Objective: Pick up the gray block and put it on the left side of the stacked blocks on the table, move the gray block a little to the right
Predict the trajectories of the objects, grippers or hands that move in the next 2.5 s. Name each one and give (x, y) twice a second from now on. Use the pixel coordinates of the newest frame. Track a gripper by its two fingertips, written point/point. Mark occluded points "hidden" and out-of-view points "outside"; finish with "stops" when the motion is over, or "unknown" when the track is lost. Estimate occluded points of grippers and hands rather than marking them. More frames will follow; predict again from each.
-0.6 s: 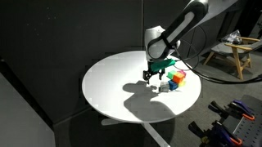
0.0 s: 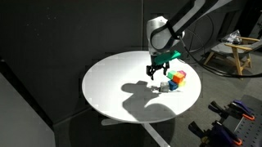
gripper: (165, 74)/(153, 79) (173, 71)/(161, 76) (182, 68)/(169, 73) (186, 63)/(174, 67) (186, 57)/(174, 60) (191, 54)/(179, 56)

